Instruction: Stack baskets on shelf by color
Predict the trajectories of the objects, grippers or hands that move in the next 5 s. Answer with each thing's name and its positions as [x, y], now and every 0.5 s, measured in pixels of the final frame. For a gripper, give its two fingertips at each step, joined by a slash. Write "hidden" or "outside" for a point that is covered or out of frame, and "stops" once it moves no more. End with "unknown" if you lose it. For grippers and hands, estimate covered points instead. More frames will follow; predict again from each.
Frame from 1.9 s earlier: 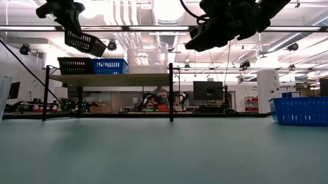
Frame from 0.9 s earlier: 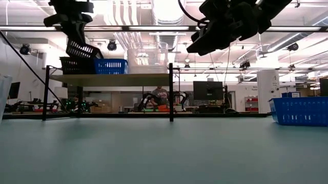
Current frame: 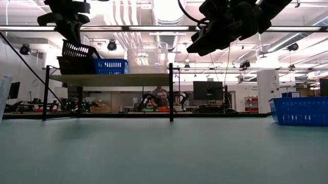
black slotted basket: [81, 52] [80, 55] [78, 57] [78, 60] [77, 63] stops
robot's left gripper: [80, 46]/[79, 47] [82, 44]/[78, 46] [92, 40]/[90, 42] [89, 50]/[87, 52] [106, 33]/[105, 32] [120, 15]/[116, 11] [120, 20]/[117, 15] [125, 10]/[120, 7] outside outside outside
robot's right gripper: [190, 50]/[190, 50] [190, 50]/[190, 50] [189, 50]/[189, 50] [189, 50]/[189, 50] [189, 50]/[189, 50] [195, 56]/[195, 56] [197, 58]/[197, 58] [192, 49]/[192, 49] [219, 53]/[219, 54] [245, 61]/[245, 63] [291, 83]/[293, 84]

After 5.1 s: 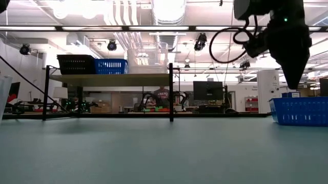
blue slotted basket: [301, 111] [294, 108] [287, 104] [223, 43] [183, 15] [146, 5] [123, 21] [116, 39] [114, 51] [112, 65] [112, 65]
robot's right gripper: [294, 88]/[295, 88] [295, 107]/[294, 106] [272, 100]/[272, 100] [212, 30]/[212, 30] outside outside [115, 10]/[115, 10] [110, 27]/[111, 27] [110, 31]/[114, 32] [110, 27]/[112, 27] [158, 1]/[158, 1]

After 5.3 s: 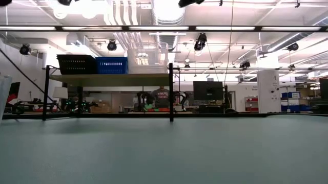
clear plastic bin: [2, 98] [2, 98] [2, 98] [2, 98] [2, 98] [2, 98] [2, 98] [2, 98] [2, 98] [8, 103] [18, 103]
robot's left gripper: outside [109, 29]/[109, 29] [113, 59]/[113, 59] [114, 64]/[114, 64] [113, 42]/[113, 42] outside [91, 31]/[91, 31] outside outside [18, 90]/[15, 86] [74, 85]/[69, 83]
robot's right gripper: [180, 7]/[180, 7] [199, 11]/[199, 11] [202, 22]/[202, 22] [202, 22]/[202, 22] [202, 24]/[202, 24] [193, 20]/[193, 20] [191, 17]/[191, 17] [192, 20]/[192, 20] [192, 21]/[192, 21] stops

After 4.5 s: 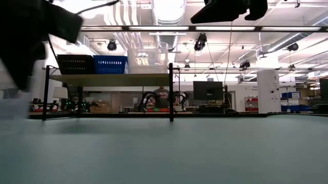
clear plastic bin: [9, 104] [19, 103] [29, 103] [38, 102] [41, 103] [44, 104] [44, 104] [44, 104] [44, 104] [59, 104] [85, 84]
robot's left gripper: [26, 90]/[23, 87] [69, 86]/[64, 83] [65, 81]/[59, 79] [64, 65]/[39, 53] outside outside [91, 10]/[91, 10] [84, 21]/[84, 21] [83, 22]/[83, 22] [83, 21]/[83, 21] [83, 18]/[83, 18]
robot's right gripper: [193, 22]/[193, 22] [193, 23]/[193, 23] [194, 25]/[194, 25] [194, 25]/[194, 25] [194, 25]/[194, 25] [193, 24]/[193, 24] [154, 16]/[154, 16] [97, 42]/[95, 43] [66, 82]/[62, 83] [67, 95]/[67, 95] [103, 59]/[103, 59]

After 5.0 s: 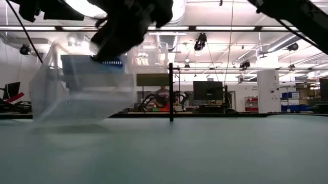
clear plastic bin: [85, 84] [109, 52] [134, 19] [145, 18] [149, 38] [148, 48] [149, 51] stops
robot's left gripper: [83, 18]/[83, 18] [83, 17]/[83, 17] [83, 17]/[83, 17] [83, 17]/[83, 17] [83, 18]/[83, 18] [83, 18]/[83, 18] [83, 18]/[83, 18] [83, 18]/[83, 18] [83, 17]/[83, 17] [84, 16]/[84, 16] [88, 3]/[88, 3]
robot's right gripper: [103, 59]/[103, 59] [129, 4]/[129, 4] outside outside [144, 23]/[144, 23] [142, 32]/[142, 32] [148, 34]/[148, 34] [139, 29]/[140, 29] [138, 35]/[138, 35] [169, 9]/[169, 9] [224, 1]/[224, 1]

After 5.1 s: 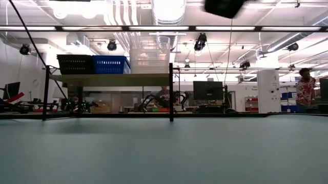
blue slotted basket: hidden hidden hidden hidden hidden [147, 0] [135, 7] [117, 20] [113, 37] [112, 49] [111, 62]
robot's left gripper: outside [96, 0]/[96, 0] outside outside outside outside outside outside outside stops
robot's right gripper: outside outside outside outside outside outside outside [115, 13]/[115, 13] [113, 27]/[113, 27] [112, 31]/[114, 31] [109, 18]/[110, 18]

